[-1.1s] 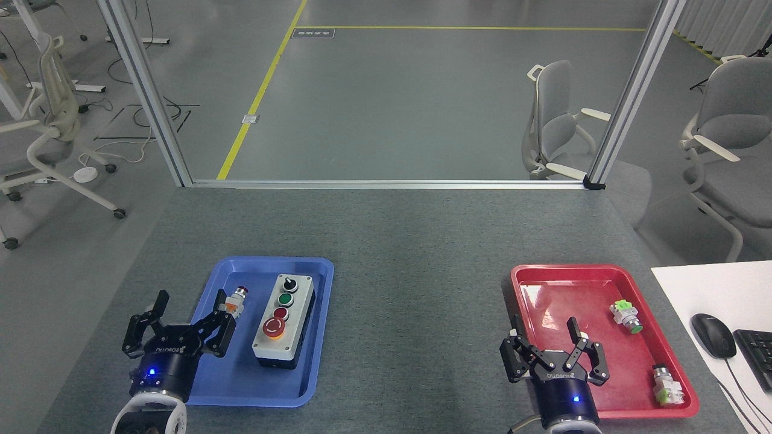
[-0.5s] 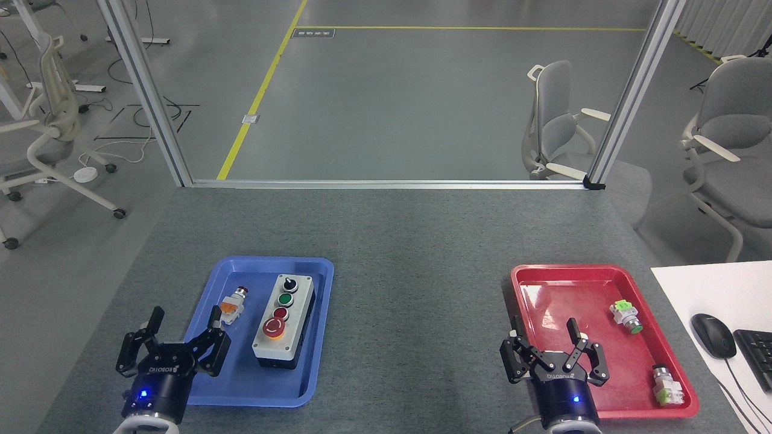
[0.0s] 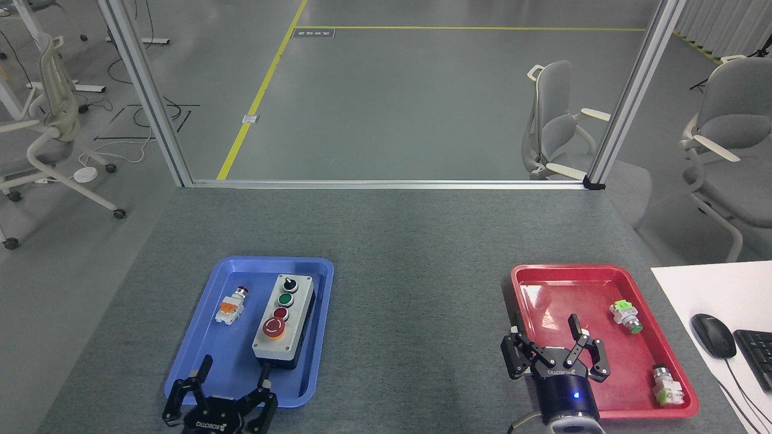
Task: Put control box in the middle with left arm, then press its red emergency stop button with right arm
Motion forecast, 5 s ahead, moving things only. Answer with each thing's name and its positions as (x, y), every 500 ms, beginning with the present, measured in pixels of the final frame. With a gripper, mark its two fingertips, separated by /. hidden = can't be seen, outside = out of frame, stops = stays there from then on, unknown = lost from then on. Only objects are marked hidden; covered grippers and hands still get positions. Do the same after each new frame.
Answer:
grey control box with buttons: (285, 319) (285, 319) (287, 315) (291, 310) (287, 303) (292, 281) (349, 266) (434, 310) (450, 323) (448, 330) (438, 330)
robot's left gripper: (208, 355)/(261, 362) (249, 359)/(299, 365) (253, 346)/(300, 350) (256, 338)/(302, 342) (268, 322)/(295, 323) (267, 286)/(267, 286) (347, 282)/(347, 282) (428, 327)/(428, 327) (440, 334)/(440, 334) (434, 340)/(439, 344) (404, 336)/(440, 360)

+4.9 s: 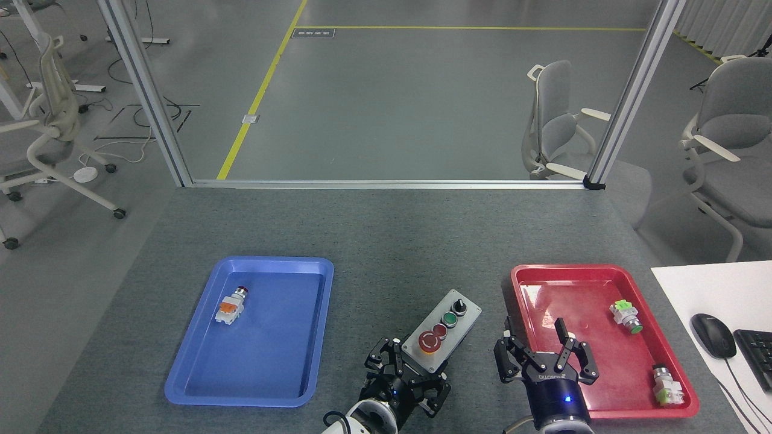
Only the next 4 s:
grey control box with buttons: (442, 330) (428, 329) (424, 330) (423, 330) (423, 330) (423, 330) (423, 330) (428, 330) (433, 331)
robot's left gripper: (412, 339)/(439, 358) (392, 329)/(432, 355) (321, 339)/(362, 364) (178, 285)/(228, 290) (148, 264)/(199, 257) (166, 267)/(215, 258) (166, 262)/(215, 254) (194, 288)/(241, 281) (200, 310)/(246, 302)
robot's right gripper: (553, 317)/(509, 317) (546, 315)/(510, 315) (510, 313)/(503, 313) (458, 307)/(458, 307) (406, 299)/(406, 299) (390, 320)/(390, 320) (389, 322)/(389, 322) (394, 324)/(394, 324) (423, 306)/(421, 306)

